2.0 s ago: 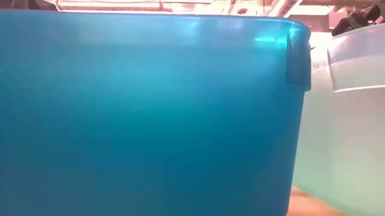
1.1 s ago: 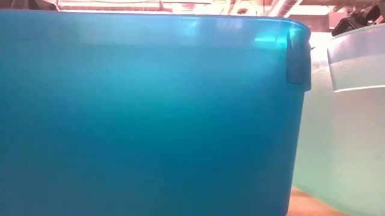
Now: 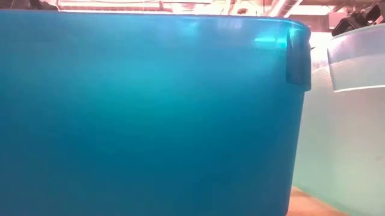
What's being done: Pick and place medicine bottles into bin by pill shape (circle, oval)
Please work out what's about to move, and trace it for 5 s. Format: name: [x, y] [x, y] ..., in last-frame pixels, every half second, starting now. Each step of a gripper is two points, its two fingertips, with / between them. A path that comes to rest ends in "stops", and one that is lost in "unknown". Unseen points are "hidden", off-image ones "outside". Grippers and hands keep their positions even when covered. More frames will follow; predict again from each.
left gripper: outside outside outside outside [99, 4]/[96, 5] outside outside outside [174, 72]/[146, 72] [171, 98]/[141, 98] [171, 105]/[141, 105]
right gripper: [308, 50]/[310, 50] [308, 50]/[310, 50] [308, 49]/[310, 50] [307, 47]/[310, 49] [308, 19]/[305, 27] [309, 8]/[304, 23] [310, 12]/[306, 28] [309, 18]/[306, 34] [309, 22]/[307, 38] [309, 24]/[307, 40] [309, 25]/[307, 41]

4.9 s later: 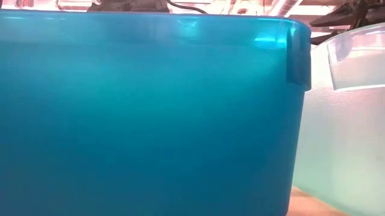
left gripper: [171, 105]/[141, 105] [171, 107]/[141, 107] [171, 109]/[141, 109] [168, 114]/[141, 114] [169, 114]/[141, 114] [170, 111]/[143, 111] [172, 108]/[145, 108] [174, 106]/[147, 106] [174, 105]/[147, 105] [168, 114]/[141, 114] [168, 114]/[141, 114]
right gripper: [309, 25]/[307, 41] [309, 26]/[307, 43] [309, 28]/[307, 44] [309, 29]/[307, 45] [308, 30]/[307, 46] [308, 30]/[307, 46] [308, 30]/[307, 46] [308, 30]/[307, 47] [307, 34]/[309, 35] stops

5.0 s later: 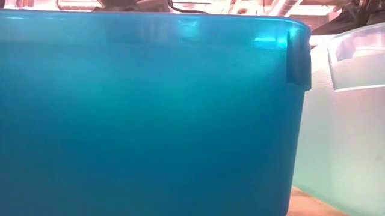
left gripper: [168, 114]/[141, 114] [167, 112]/[144, 112] [166, 110]/[146, 110] [165, 108]/[147, 108] outside outside outside outside [208, 88]/[161, 88] [215, 84]/[171, 84] [223, 80]/[182, 80]
right gripper: [307, 34]/[309, 35] [307, 34]/[309, 35] [307, 34]/[309, 35] [307, 34]/[309, 35] [307, 34]/[309, 35] [307, 35]/[309, 36] [308, 37]/[310, 39] [310, 41]/[312, 42] stops

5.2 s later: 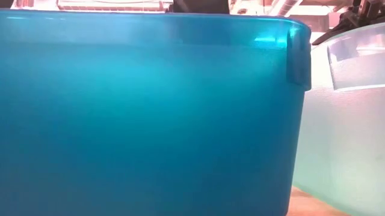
left gripper: [226, 78]/[186, 78] [253, 66]/[217, 66] [259, 84]/[226, 84] [257, 101]/[227, 101] [256, 117]/[229, 117] [256, 127]/[229, 127] [256, 135]/[229, 135] [256, 130]/[230, 130] [262, 99]/[237, 99] [288, 54]/[258, 55] [359, 9]/[317, 13]
right gripper: [311, 44]/[313, 45] [312, 45]/[313, 47] [328, 39]/[330, 41] [329, 38]/[332, 40] [331, 37]/[333, 39] [331, 37]/[333, 39] [331, 37]/[333, 39] [331, 37]/[333, 39] [332, 38]/[334, 39] [336, 39]/[338, 41] [337, 40]/[339, 42]

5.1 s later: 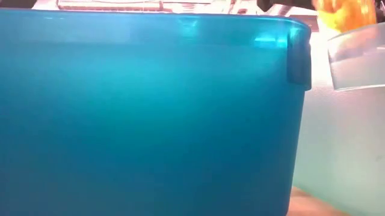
orange medicine bottle: [347, 17] [348, 77] [361, 123] [363, 143] [357, 143] [350, 143] [345, 143] stops
blue plastic bin: [150, 113] [150, 113] [150, 113] [150, 113] [147, 113] [144, 113] stops
pale green translucent bin: [343, 121] [343, 121] [343, 121] [342, 121] [339, 121] [336, 120] stops
left gripper: [368, 3]/[325, 7] [373, 65]/[325, 71] [383, 109]/[336, 113] [368, 123]/[323, 126] [317, 105]/[274, 107] [266, 87]/[225, 88] [228, 83]/[189, 83] [218, 107]/[180, 107] [207, 125]/[171, 125] [198, 130]/[164, 130] [194, 133]/[162, 133]

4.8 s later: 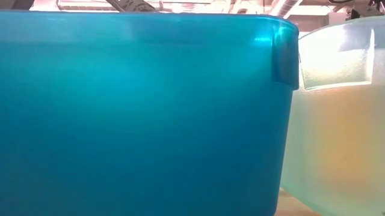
left gripper: [196, 132]/[162, 132] [192, 135]/[162, 135] [192, 135]/[162, 135] [196, 126]/[165, 126] [205, 72]/[174, 72] [159, 51]/[132, 51] [164, 70]/[135, 70] [165, 94]/[135, 94] [164, 108]/[134, 108] [163, 113]/[133, 113] [167, 107]/[137, 107]

